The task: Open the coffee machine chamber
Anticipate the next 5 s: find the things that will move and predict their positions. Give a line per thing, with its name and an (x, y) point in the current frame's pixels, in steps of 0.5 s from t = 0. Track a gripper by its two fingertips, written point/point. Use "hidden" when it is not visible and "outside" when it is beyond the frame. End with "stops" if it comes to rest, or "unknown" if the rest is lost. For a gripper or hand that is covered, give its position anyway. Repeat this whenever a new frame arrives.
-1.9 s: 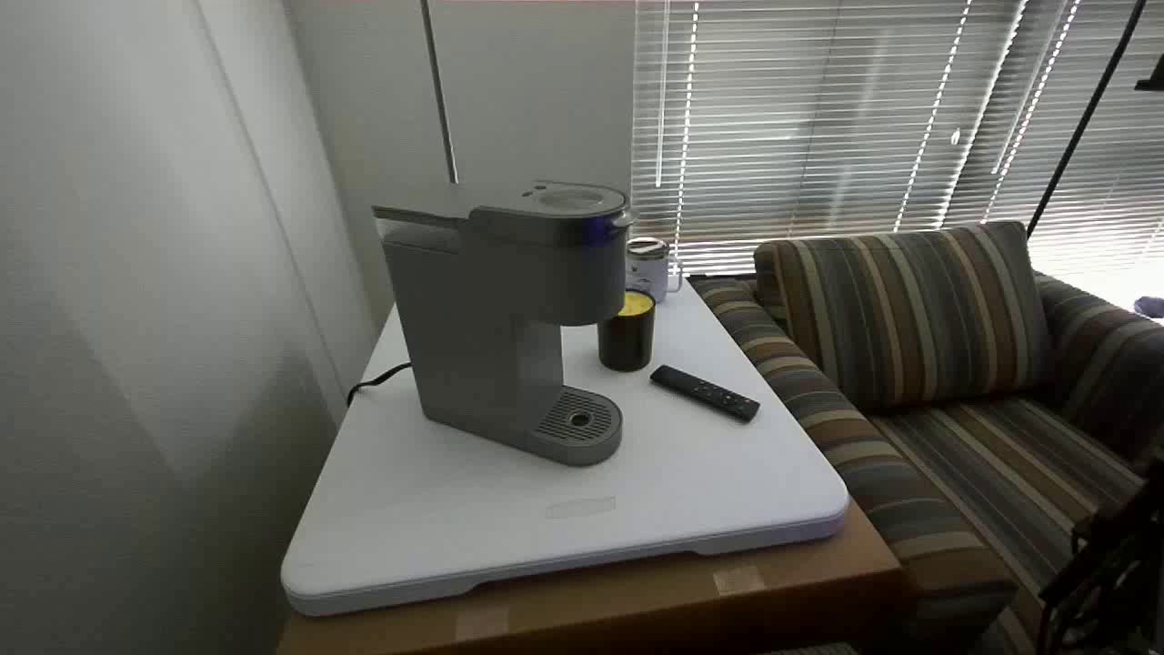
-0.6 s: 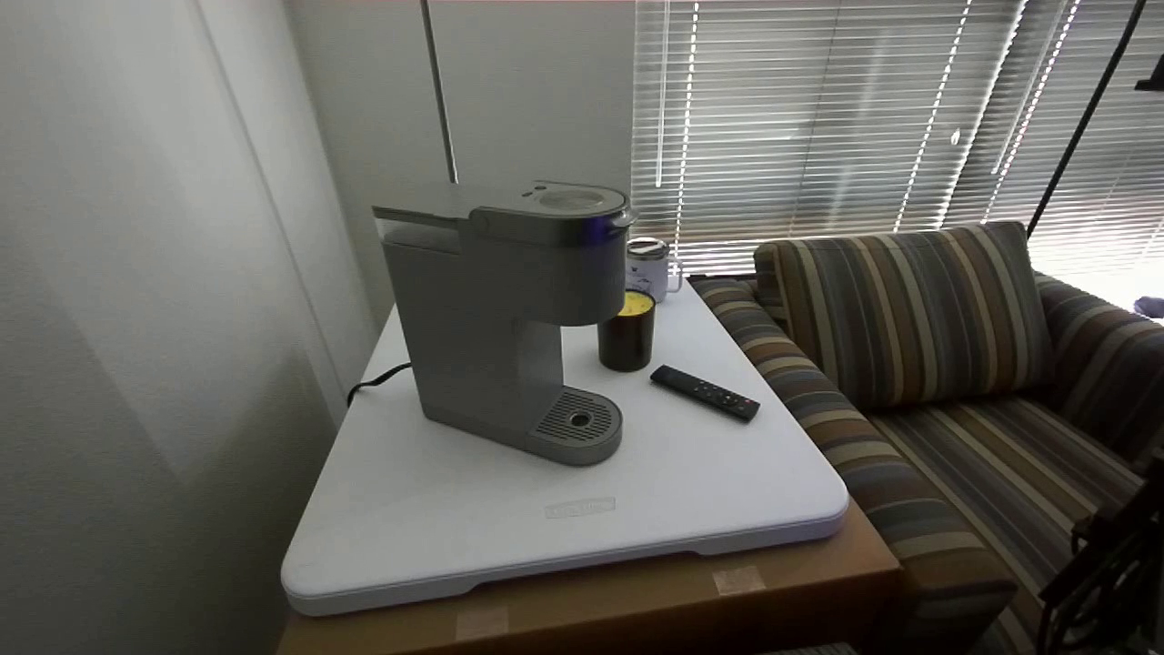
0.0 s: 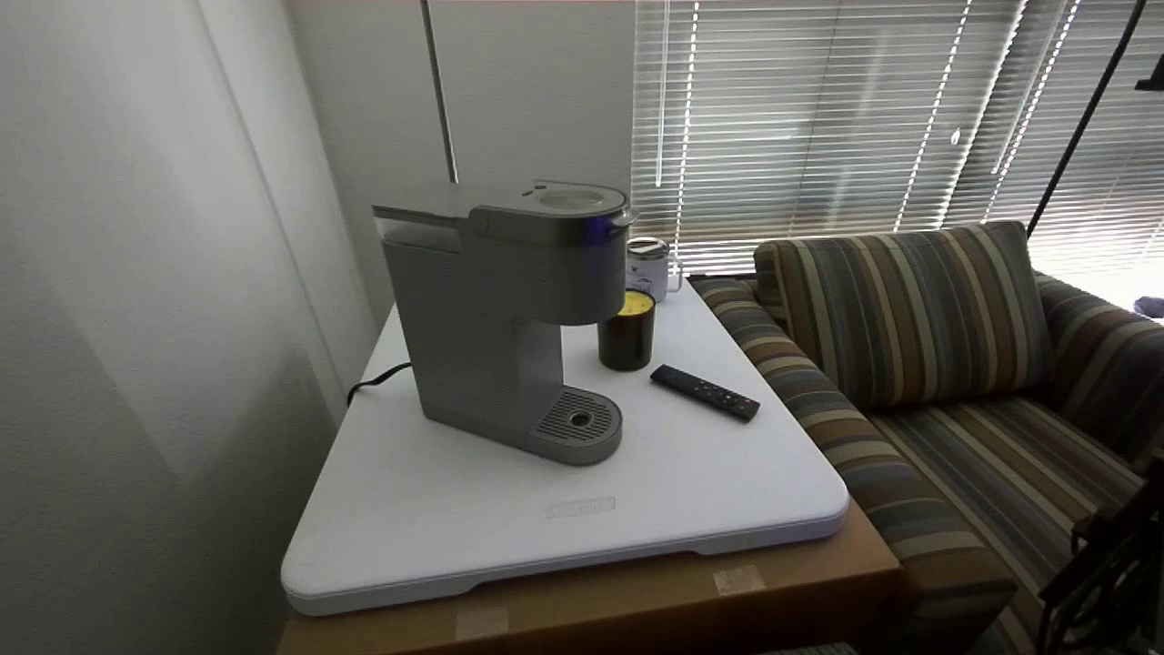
gripper: outside outside outside outside outside (805, 32)/(774, 18) (780, 101)/(746, 99) (769, 143)/(732, 139) (766, 141)/(729, 138) (762, 158)/(724, 156) (732, 211)/(710, 212)

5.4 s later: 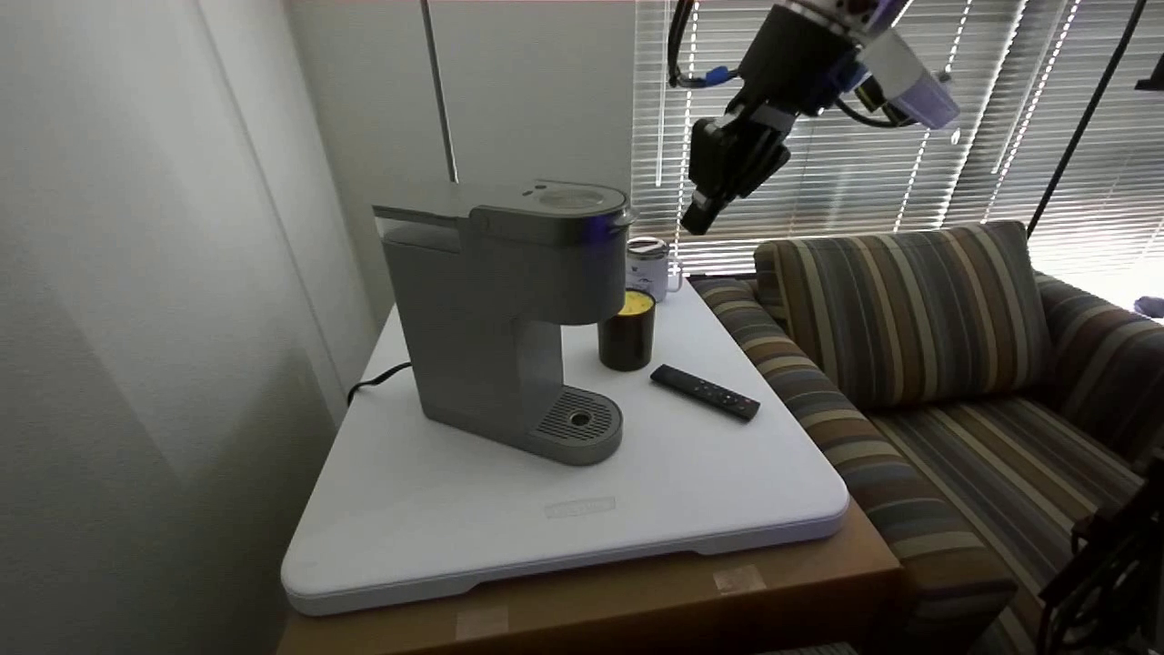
gray coffee machine lid: (547, 213) (547, 213) (543, 211) (541, 211) (539, 198) (536, 184) stops
gripper: (694, 228)/(691, 229) (667, 255)/(667, 255) (635, 245)/(634, 245) (634, 227)/(633, 227) (618, 184)/(618, 184) (609, 156)/(608, 156) (591, 107)/(591, 107) (563, 66)/(562, 66) (630, 102)/(629, 102) (659, 129)/(658, 129) (586, 104)/(585, 104)

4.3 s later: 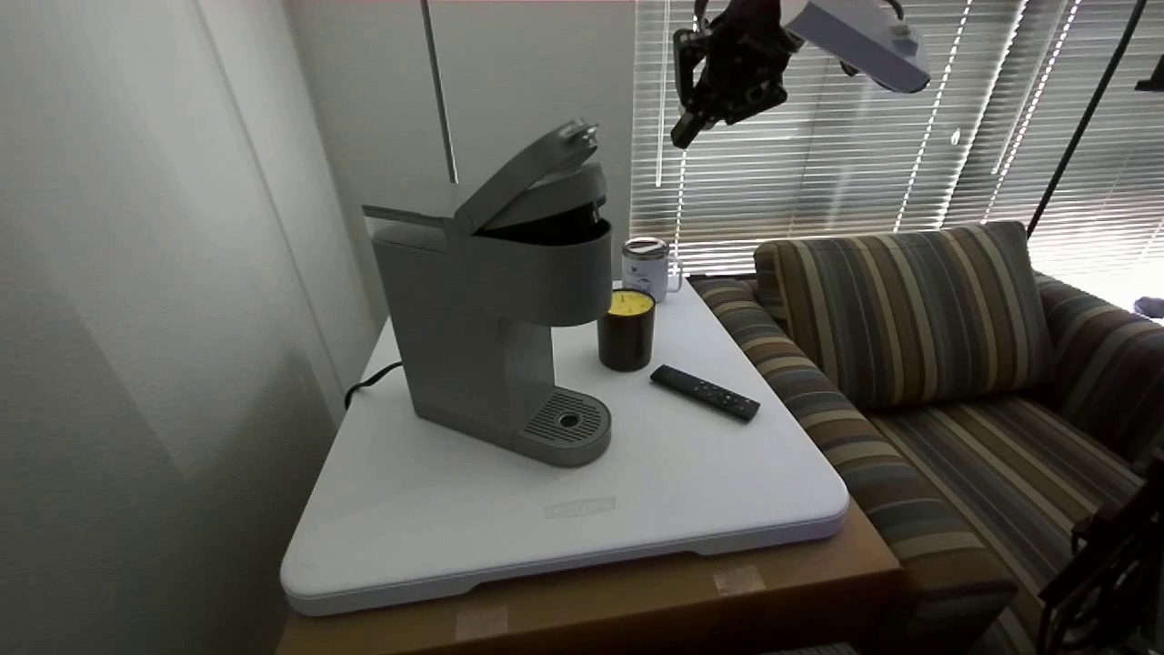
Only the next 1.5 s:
gripper: (677, 138)/(676, 138) (594, 104)/(593, 104) (570, 90)/(558, 83) outside

